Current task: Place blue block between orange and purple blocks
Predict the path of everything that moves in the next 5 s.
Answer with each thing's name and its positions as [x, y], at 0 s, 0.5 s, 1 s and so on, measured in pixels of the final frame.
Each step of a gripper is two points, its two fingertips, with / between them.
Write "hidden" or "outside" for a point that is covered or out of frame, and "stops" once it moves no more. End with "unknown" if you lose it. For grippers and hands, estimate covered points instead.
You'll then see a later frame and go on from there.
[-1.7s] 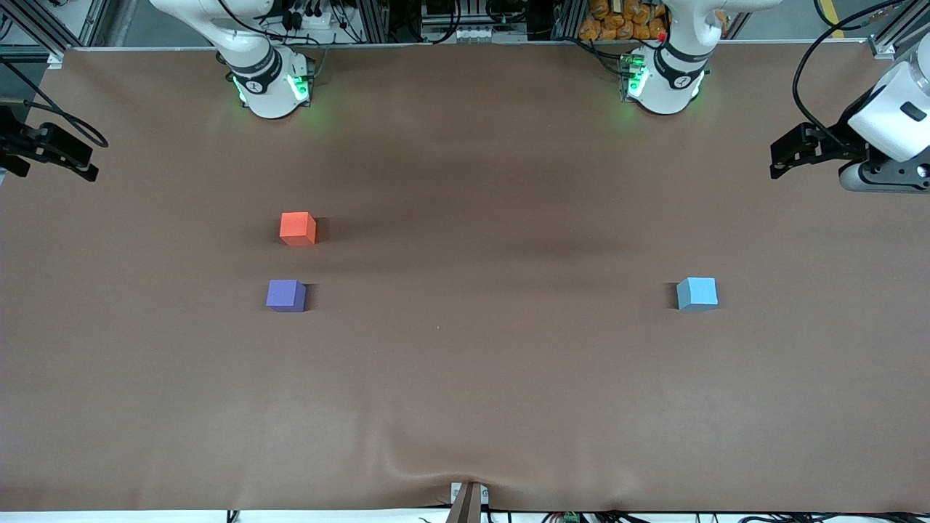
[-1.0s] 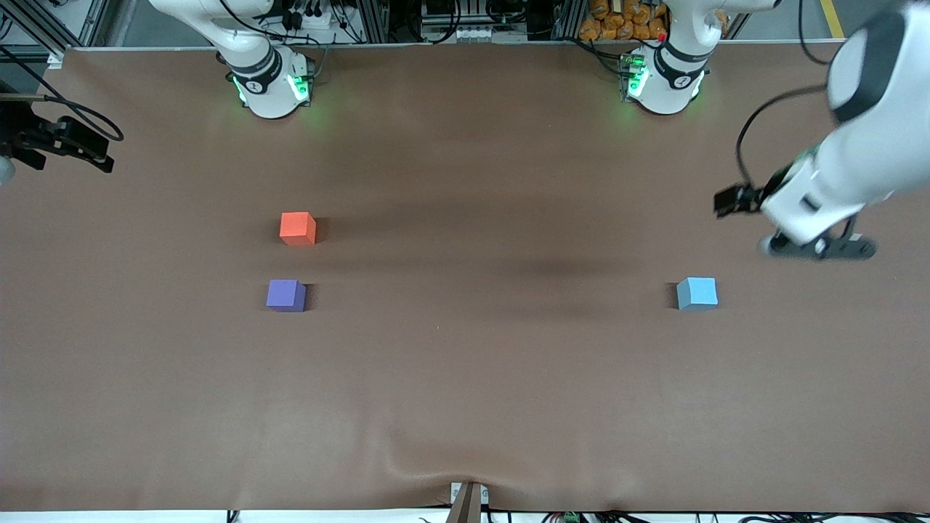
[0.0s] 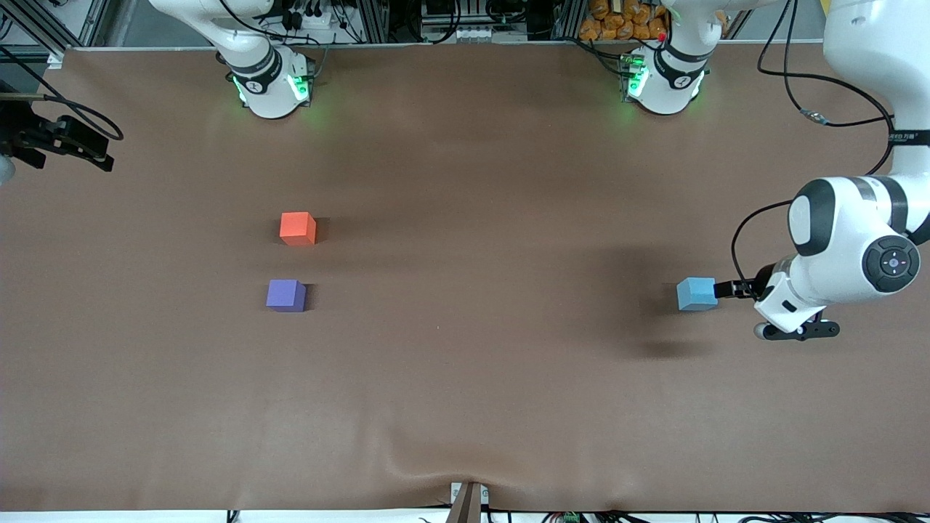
light blue block: [697, 293] [697, 293] [697, 293] [697, 293] [697, 293] hidden hidden hidden [427, 228] stops
robot's left gripper: [719, 294]/[762, 291] [697, 304]/[736, 302] [687, 303]/[725, 300] [683, 297]/[721, 294] [682, 292]/[706, 291] [653, 286]/[676, 287] [515, 246]/[538, 245] [432, 223]/[453, 222] [415, 219]/[453, 218] [508, 247]/[554, 242] [656, 271]/[703, 275]
robot's right gripper: [46, 163]/[109, 166] [45, 164]/[108, 167] [45, 164]/[108, 167] [45, 164]/[107, 167] [45, 164]/[107, 167] [45, 164]/[108, 167] [45, 165]/[108, 167] [45, 165]/[108, 168] [45, 165]/[108, 168] [57, 172]/[119, 174] [119, 193]/[177, 189]

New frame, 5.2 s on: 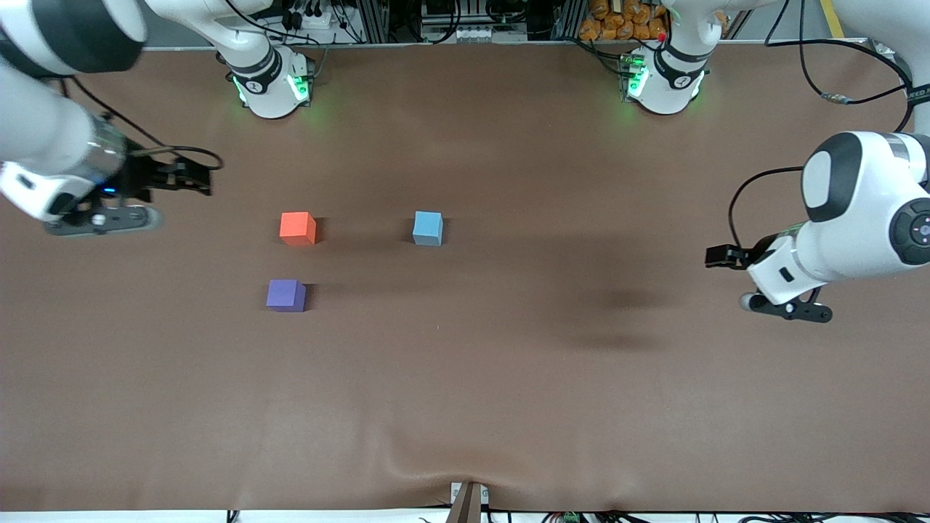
light blue block: [427, 228] [427, 228] [427, 228] [427, 228] [427, 228] [427, 228] [427, 228] [429, 231] [411, 246] [359, 259] [305, 265]
robot's left gripper: [708, 263]/[754, 271] [686, 260]/[728, 267] [680, 252]/[720, 259] [683, 254]/[725, 261] [715, 236]/[762, 243] [761, 217]/[816, 223] [790, 199]/[849, 202] [788, 186]/[848, 186] [799, 185]/[859, 187] stops
robot's right gripper: [153, 196]/[208, 190] [276, 202]/[325, 202] [353, 216]/[398, 216] [398, 223]/[437, 222] [406, 223]/[444, 222] [411, 224]/[448, 223] [415, 221]/[450, 220] [422, 225]/[443, 224] [405, 235]/[425, 235] [348, 244]/[369, 245] [284, 255]/[304, 255]

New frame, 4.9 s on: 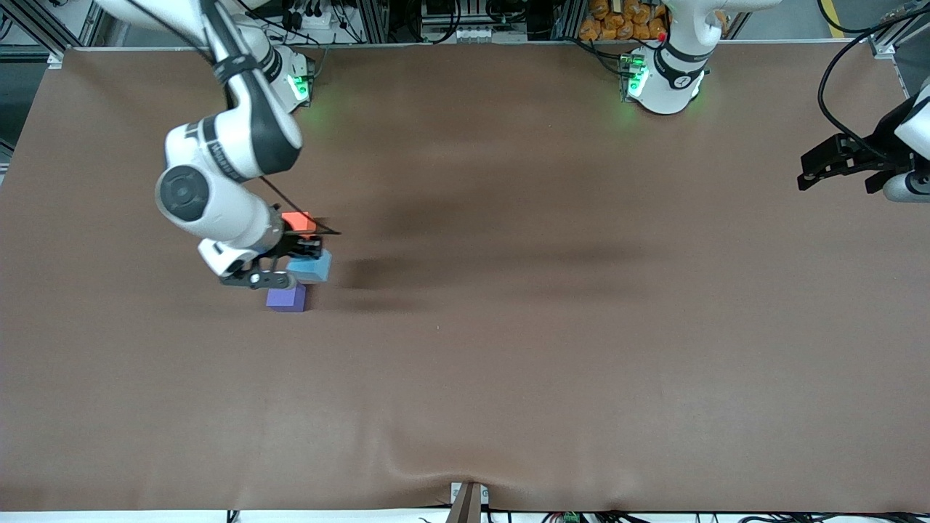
light blue block: [310, 266] [289, 261] stops
robot's left gripper: [802, 185]/[864, 187] [798, 186]/[860, 188] [793, 189]/[854, 192] [792, 190]/[853, 192] [792, 191]/[852, 193] [792, 191]/[852, 194] [789, 191]/[850, 194] [764, 183]/[825, 191] [772, 182]/[834, 191] [787, 180]/[851, 190] [797, 177]/[862, 185]
robot's right gripper: [297, 254]/[318, 254] [274, 252]/[293, 252] [269, 253]/[288, 252] [273, 254]/[292, 254] [269, 256]/[287, 256] [273, 256]/[291, 255] [276, 256]/[294, 255] [268, 255]/[301, 253] [247, 254]/[286, 251] [157, 269]/[202, 268] [88, 259]/[136, 262]

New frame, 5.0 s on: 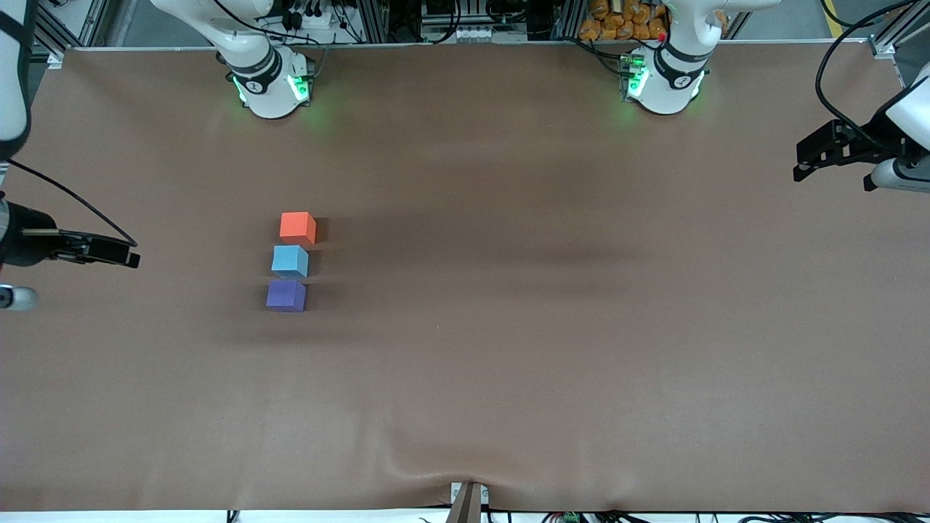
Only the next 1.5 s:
robot's right gripper: [87, 258]/[135, 262] [51, 202]/[109, 208] [45, 176]/[106, 179] [44, 180]/[105, 182]

